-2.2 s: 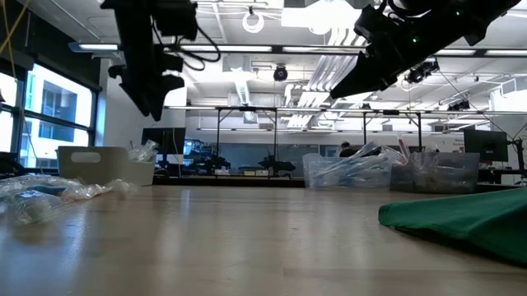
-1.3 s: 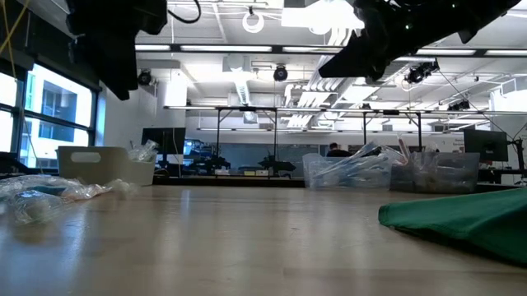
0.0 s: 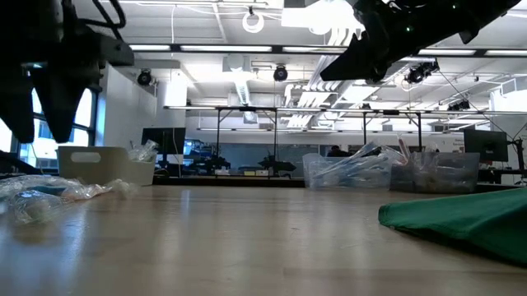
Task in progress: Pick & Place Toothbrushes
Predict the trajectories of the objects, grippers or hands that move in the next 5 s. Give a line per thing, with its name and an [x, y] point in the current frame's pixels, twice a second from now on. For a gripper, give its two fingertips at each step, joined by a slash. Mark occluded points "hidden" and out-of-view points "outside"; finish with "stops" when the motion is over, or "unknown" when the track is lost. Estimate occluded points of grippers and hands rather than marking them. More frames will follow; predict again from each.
blue toothbrush in plastic wrapper: [40, 189] [40, 189] [40, 189] [40, 189] [36, 192] [36, 192] [36, 192] [38, 194] [43, 195] [61, 188] [76, 149]
green toothbrush in plastic wrapper: [35, 204] [35, 204] [35, 204] [35, 204] [36, 206] [38, 206] [39, 206] [53, 205] [71, 204] [95, 203] [98, 203]
orange toothbrush in plastic wrapper: [97, 190] [97, 190] [97, 190] [97, 190] [97, 190] [97, 190] [97, 190] [98, 190] [101, 190] [118, 190] [163, 191]
robot's left gripper: [27, 140]/[60, 141] [47, 159]/[77, 163] [35, 167]/[66, 173] [40, 169]/[66, 175] [28, 183]/[55, 192] [30, 185]/[57, 194] [30, 185]/[58, 193] [39, 187]/[68, 194] [49, 186]/[76, 192] [65, 187]/[70, 188] [94, 142]/[94, 142]

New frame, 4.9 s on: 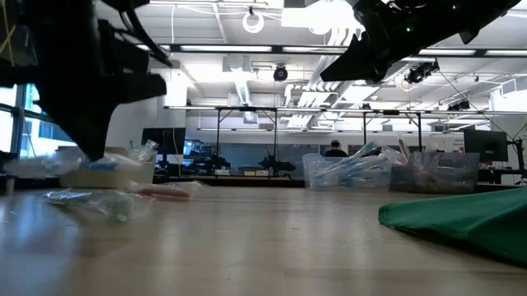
blue toothbrush in plastic wrapper: [74, 164] [104, 99] [153, 59] [191, 46] [235, 66] [269, 72] [287, 57] [292, 53] [293, 51] [294, 48] [295, 45]
robot's left gripper: [96, 158]/[97, 158] [132, 94]/[132, 94] [165, 42]/[165, 42] [186, 51]/[186, 51] [233, 68]/[233, 68] [273, 66]/[273, 66] [287, 53]/[287, 53] [289, 47]/[289, 47] [290, 45]/[290, 45] stops
robot's right gripper: [321, 78]/[322, 79] [321, 78]/[322, 79] [318, 69]/[319, 72] [315, 52]/[314, 55] [314, 44]/[313, 48] [307, 97]/[306, 100] [316, 89]/[316, 93] [315, 90]/[315, 92] [314, 93]/[315, 96] [308, 67]/[306, 77] [313, 59]/[306, 72]

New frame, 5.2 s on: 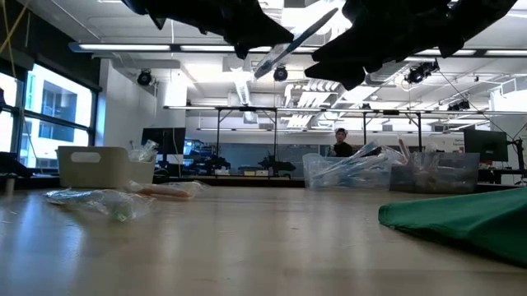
blue toothbrush in plastic wrapper: [295, 44] [296, 41] [296, 42] [296, 43] [296, 43] [298, 47] [308, 58] [316, 58] [324, 55] [328, 56] [329, 58]
robot's left gripper: [292, 37]/[292, 37] [292, 32]/[292, 32] [291, 36]/[291, 36] [291, 36]/[291, 36] [290, 38]/[290, 38] [290, 42]/[291, 38] [280, 49]/[282, 46] [268, 61]/[269, 60] [268, 62]/[268, 61] [267, 63]/[268, 62] [235, 64]/[235, 63]
robot's right gripper: [312, 58]/[306, 73] [304, 31]/[299, 47] [301, 16]/[297, 32] [298, 32]/[298, 37] [299, 39]/[299, 40] [299, 44]/[299, 45] [306, 59]/[306, 60] [326, 50]/[326, 51] [326, 50]/[326, 51] [326, 50]/[326, 51] [327, 54]/[327, 55]

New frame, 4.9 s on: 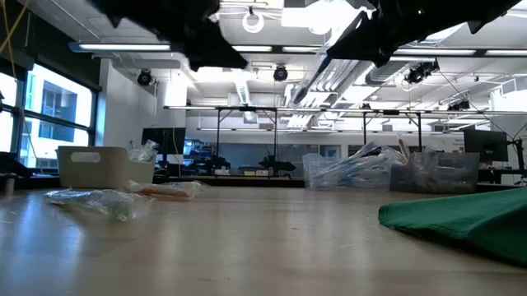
blue toothbrush in plastic wrapper: [329, 58] [336, 66] [341, 101] [339, 134] [338, 149] [336, 161] [334, 167] stops
robot's left gripper: [247, 65]/[248, 64] [191, 52]/[191, 51] [177, 51]/[177, 49] [177, 50]/[177, 49] [177, 52]/[176, 51] [177, 52]/[176, 51] [177, 54]/[176, 53] [177, 54]/[176, 52] [177, 53]/[176, 51] [176, 54]/[176, 52] [171, 61]/[171, 61]
robot's right gripper: [327, 54]/[327, 54] [335, 55]/[335, 55] [342, 89]/[343, 90] [334, 128]/[335, 129] [342, 140]/[352, 142] [350, 137]/[362, 135] [355, 122]/[366, 119] [320, 104]/[325, 106] [313, 98]/[314, 100] stops

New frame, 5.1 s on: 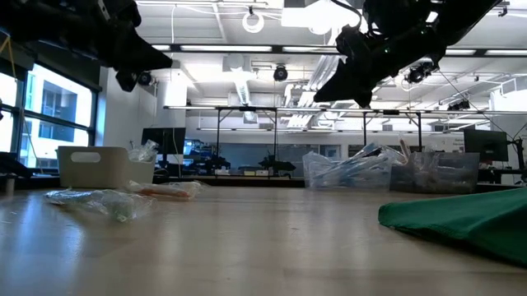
robot's left gripper: [171, 62]/[171, 62] [173, 79]/[173, 79] [159, 88]/[159, 88] [143, 92]/[143, 92] [101, 134]/[101, 134] [97, 133]/[97, 133] [120, 155]/[120, 155] [118, 146]/[116, 146] [113, 168]/[91, 167] [98, 200]/[72, 203] [98, 211]/[72, 216]

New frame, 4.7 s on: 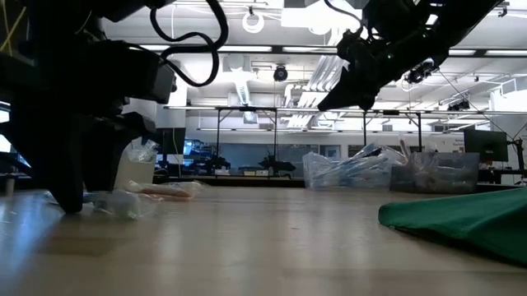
green toothbrush in plastic wrapper: [100, 203] [100, 203] [97, 203] [87, 201] [90, 195] [95, 159] [105, 115] [124, 77] [105, 103] [95, 130] hidden
robot's left gripper: [97, 210]/[71, 215] [97, 212]/[71, 216] [96, 213]/[72, 217] [87, 215]/[78, 216] [92, 208]/[85, 209] [116, 169]/[115, 169] [115, 124]/[114, 124] [140, 76]/[140, 76] [114, 92]/[115, 93] [105, 122]/[106, 123] [101, 128]/[108, 130]

